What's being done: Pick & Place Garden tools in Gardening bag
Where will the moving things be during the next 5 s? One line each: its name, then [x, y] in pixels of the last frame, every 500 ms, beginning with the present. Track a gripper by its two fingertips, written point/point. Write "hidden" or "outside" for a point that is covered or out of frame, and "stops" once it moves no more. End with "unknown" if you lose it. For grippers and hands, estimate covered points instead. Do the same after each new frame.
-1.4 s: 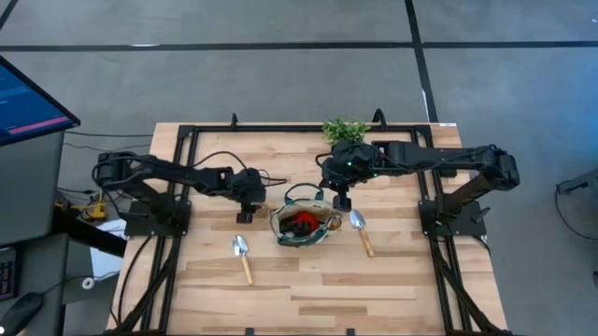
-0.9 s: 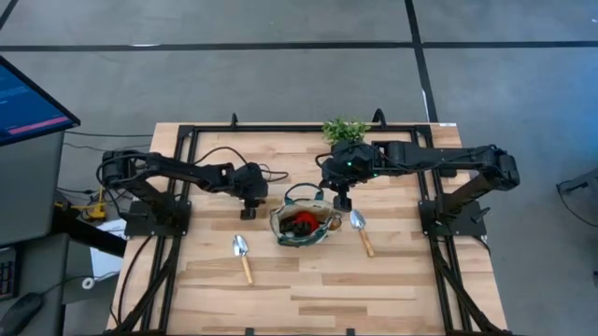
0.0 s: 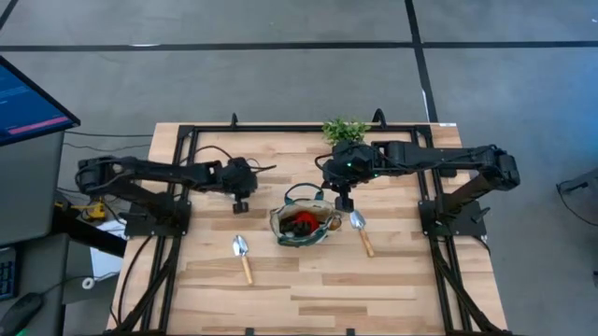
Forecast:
metal trowel with wooden handle: [252, 187] [261, 182] [270, 178] [278, 174] [287, 174] [288, 174] [288, 174] [288, 174] [286, 173] stops
robot's left gripper: [253, 186]/[254, 189] [246, 164]/[246, 167] [264, 160]/[265, 163] [279, 170]/[279, 173] [285, 171]/[286, 174] [288, 174]/[288, 176] [289, 174]/[289, 177] [289, 174]/[289, 177] [289, 173]/[290, 177] [282, 157]/[283, 165] [258, 148]/[260, 155]
robot's right gripper: [322, 187]/[322, 187] [328, 180]/[328, 180] [324, 179]/[324, 179] [315, 175]/[315, 172] [309, 178]/[310, 169] [300, 184]/[301, 175] [299, 179]/[299, 171] [299, 178]/[299, 171] [300, 178]/[300, 173] [301, 177]/[302, 173] [308, 167]/[309, 162]

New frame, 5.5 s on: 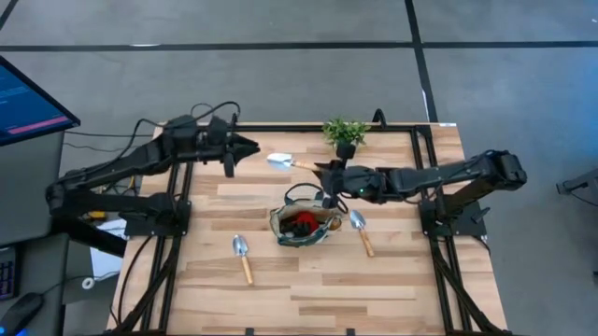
metal trowel with wooden handle: [294, 163] [295, 165] [295, 166] [295, 167] [296, 168] [297, 169] [296, 173] [280, 169] [261, 168] [251, 176] [252, 189]
robot's left gripper: [259, 144]/[260, 149] [271, 154]/[271, 157] [273, 159]/[274, 162] [272, 151]/[273, 154] [276, 162]/[277, 164] [276, 165]/[276, 165] [276, 166]/[276, 166] [261, 156]/[261, 156] [244, 168]/[244, 168] [232, 171]/[232, 171] [237, 196]/[237, 196]
robot's right gripper: [314, 169]/[315, 165] [314, 170]/[316, 165] [314, 170]/[316, 166] [314, 172]/[315, 168] [314, 172]/[316, 168] [314, 172]/[315, 168] [315, 177]/[317, 165] [323, 169]/[328, 157] [341, 155]/[341, 154] [348, 145]/[348, 145] [345, 145]/[345, 145]

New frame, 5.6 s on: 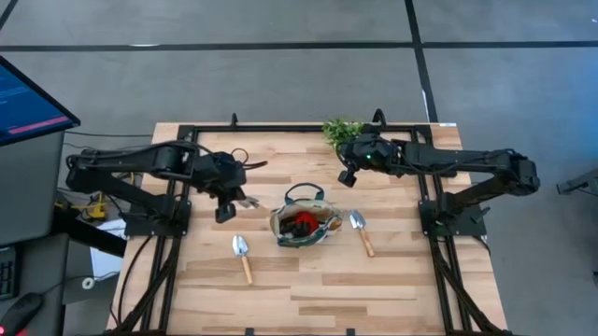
metal trowel with wooden handle: [253, 204] [262, 214] [269, 218] [270, 213] stops
robot's left gripper: [244, 197]/[244, 197] [254, 208]/[254, 208] [264, 208]/[264, 208] [268, 203]/[268, 204] [268, 195]/[268, 203] [256, 180]/[256, 186] [245, 177]/[245, 179] [255, 173]/[255, 174] [250, 181]/[250, 181] [242, 194]/[242, 194] [242, 195]/[242, 195]
robot's right gripper: [339, 151]/[339, 151] [341, 150]/[341, 150] [341, 150]/[341, 150] [341, 150]/[341, 150] [342, 151]/[342, 151] [339, 158]/[339, 158] [347, 164]/[347, 164] [355, 190]/[355, 190] [360, 195]/[360, 195] [358, 200]/[358, 200] [365, 214]/[365, 214]

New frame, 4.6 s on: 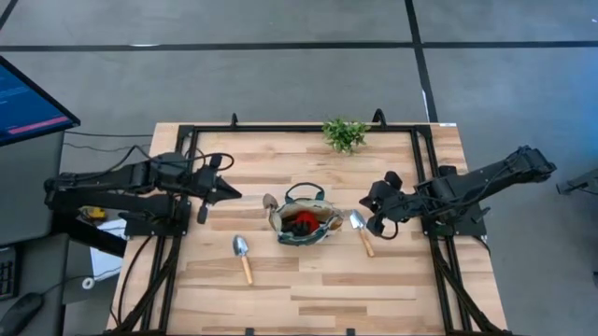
metal trowel with wooden handle: [363, 232] [363, 232] [363, 232] [363, 232] [363, 232] [363, 232] [363, 232] [361, 234] [360, 225] [378, 199] [377, 180]
robot's left gripper: [242, 195]/[242, 195] [242, 195]/[242, 195] [242, 194]/[242, 195] [243, 191]/[243, 192] [243, 190]/[243, 191] [243, 190]/[243, 190] [243, 190]/[243, 190] [243, 190]/[243, 191] [244, 188]/[244, 188] [244, 186]/[244, 186] [244, 173]/[244, 173]
robot's right gripper: [360, 202]/[360, 202] [366, 215]/[366, 215] [366, 218]/[366, 218] [363, 216]/[363, 216] [374, 233]/[374, 233] [372, 245]/[376, 242] [363, 255]/[373, 247] [370, 249]/[373, 246] [369, 239]/[371, 237] [380, 214]/[383, 212] [383, 195]/[385, 193]

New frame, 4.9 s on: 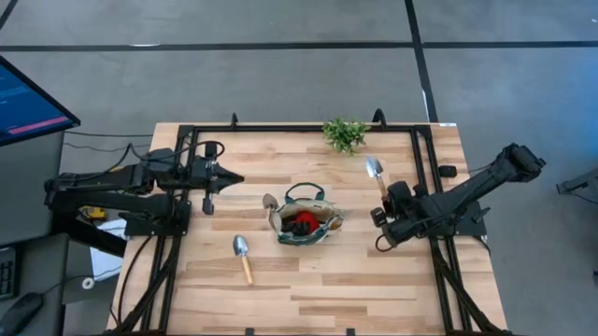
metal trowel with wooden handle: [379, 181] [365, 178] [351, 175] [327, 178] [312, 178] [310, 179] [311, 179] [311, 180] [301, 199] [296, 211] [297, 215]
robot's left gripper: [244, 178]/[244, 178] [242, 160]/[244, 165] [265, 158]/[265, 167] [280, 149]/[280, 157] [284, 172]/[282, 179] [292, 165]/[291, 172] [298, 168]/[298, 172] [296, 171]/[296, 171] [283, 174]/[283, 174] [282, 213]/[282, 213] [295, 231]/[295, 231]
robot's right gripper: [383, 197]/[386, 196] [375, 183]/[378, 181] [359, 182]/[361, 179] [336, 187]/[339, 184] [320, 185]/[322, 182] [320, 184]/[322, 181] [320, 185]/[322, 182] [318, 189]/[321, 184] [332, 194]/[340, 179] [355, 177]/[355, 176] [354, 180]/[354, 179]

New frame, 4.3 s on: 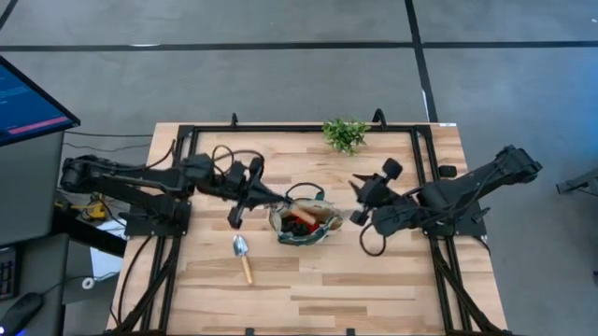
metal trowel with wooden handle: [295, 210] [296, 213] [297, 217] [298, 220] [296, 224] [293, 229] [293, 233] [297, 231] [295, 229] stops
robot's left gripper: [281, 198]/[281, 198] [291, 227]/[291, 227] [299, 223]/[299, 223] [296, 215]/[296, 215] [293, 217]/[293, 217] [292, 221]/[292, 221] [291, 233]/[291, 233] [295, 222]/[295, 222] [293, 225]/[293, 225] [290, 222]/[290, 222] [290, 220]/[290, 221]
robot's right gripper: [350, 181]/[353, 176] [353, 179]/[354, 179] [354, 179]/[354, 179] [354, 180]/[354, 180] [354, 180]/[354, 180] [354, 180]/[354, 180] [354, 181]/[354, 181] [352, 192]/[352, 192] [329, 234]/[329, 234] [320, 231]/[320, 231] [316, 231]/[316, 231]

